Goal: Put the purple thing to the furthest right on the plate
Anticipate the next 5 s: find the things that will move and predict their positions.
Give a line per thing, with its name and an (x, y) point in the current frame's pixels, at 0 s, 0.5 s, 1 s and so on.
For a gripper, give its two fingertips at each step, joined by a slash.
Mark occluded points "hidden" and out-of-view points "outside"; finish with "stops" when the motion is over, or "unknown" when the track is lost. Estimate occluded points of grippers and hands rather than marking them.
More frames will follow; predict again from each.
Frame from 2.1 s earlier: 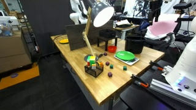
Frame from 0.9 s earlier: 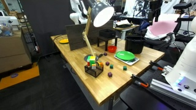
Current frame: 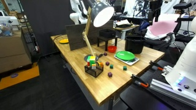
gripper: (156, 22)/(151, 25) (156, 22)/(151, 25) (156, 22)/(151, 25) (156, 22)/(151, 25) (156, 22)/(151, 25) (156, 22)/(151, 25) (156, 22)/(151, 25) (152, 21)/(147, 25) (136, 20)/(132, 23) (136, 20)/(132, 23) (125, 24)/(121, 27)

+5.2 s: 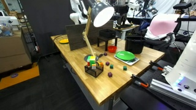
gripper: (123, 26)/(120, 29) (123, 26)/(119, 28) (119, 32)/(114, 34) (114, 40)/(111, 42) (114, 40)/(111, 42) (113, 41)/(109, 43) (112, 43)/(109, 45) (112, 48)/(109, 50) (109, 48)/(105, 50) (108, 50)/(104, 52) (108, 52)/(104, 54)

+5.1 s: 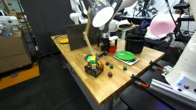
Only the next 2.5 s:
purple cube: (105, 54) (105, 54) (106, 52) (112, 49) (122, 50) (125, 51)
gripper: (108, 52)/(104, 55) (107, 54)/(104, 55) (107, 52)/(106, 53) (112, 48)/(111, 49) (124, 50)/(122, 50) (128, 51)/(126, 52)

